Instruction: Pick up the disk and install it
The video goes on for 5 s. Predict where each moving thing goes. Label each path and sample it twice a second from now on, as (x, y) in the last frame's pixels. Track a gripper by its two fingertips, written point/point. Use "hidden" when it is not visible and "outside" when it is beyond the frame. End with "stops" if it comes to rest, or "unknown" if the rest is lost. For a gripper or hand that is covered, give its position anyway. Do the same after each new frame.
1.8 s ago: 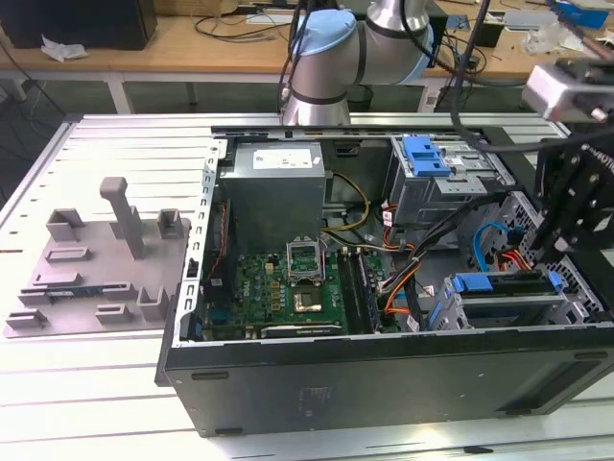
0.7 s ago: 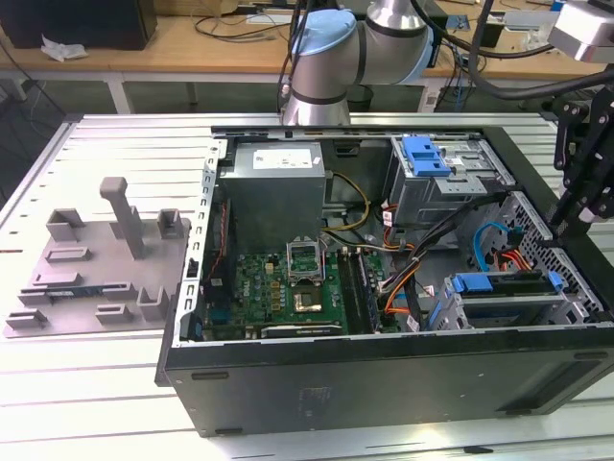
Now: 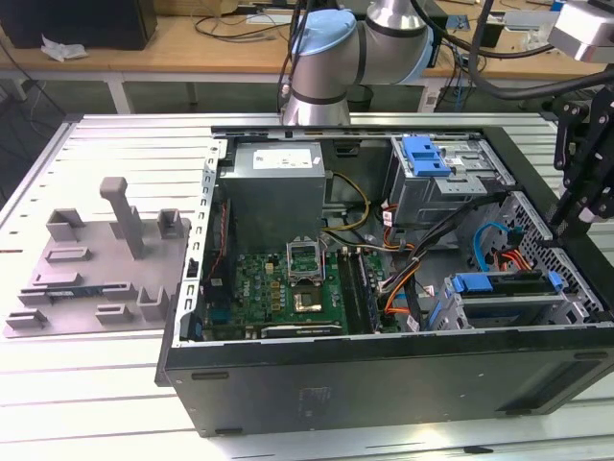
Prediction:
gripper: (558, 226)/(566, 236) (556, 223)/(564, 233) (553, 219)/(562, 228) (550, 216)/(559, 225) (546, 208)/(555, 216) (544, 211)/(553, 218) (539, 211)/(551, 223) (533, 214)/(544, 226) (523, 218)/(533, 230) (520, 221)/(530, 233) (513, 223)/(523, 235)

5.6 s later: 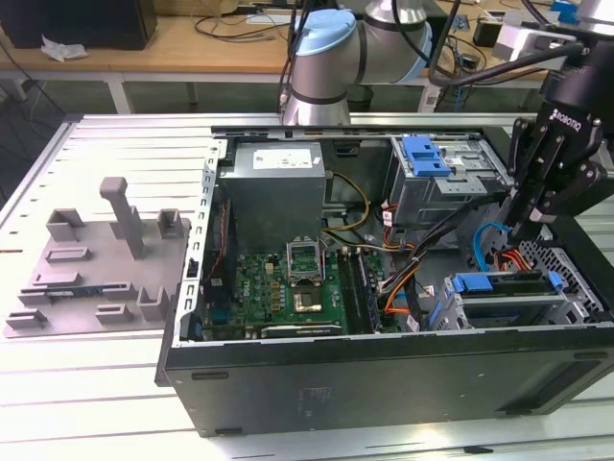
gripper: (512, 227)/(521, 239) (512, 229)/(522, 241) (509, 230)/(518, 242) (513, 235)/(516, 238) (509, 236)/(512, 239) (514, 237)/(516, 240) (516, 237)/(518, 241) (516, 239)/(518, 243) stops

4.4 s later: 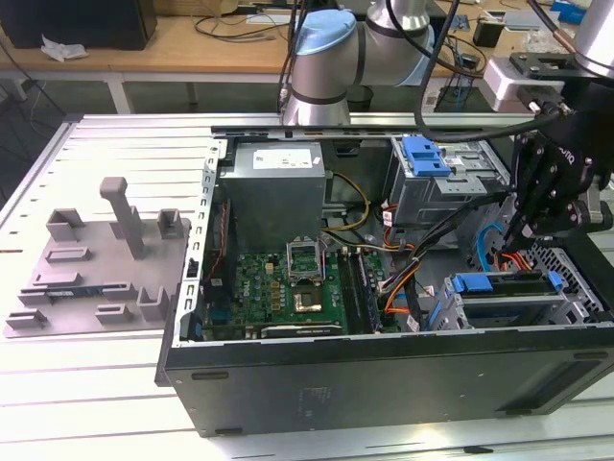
gripper: (513, 242)/(515, 246) (513, 243)/(515, 247) (513, 243)/(515, 247) (515, 246)/(517, 250) (516, 250)/(518, 255) (517, 253)/(519, 258) (517, 255)/(520, 260) stops

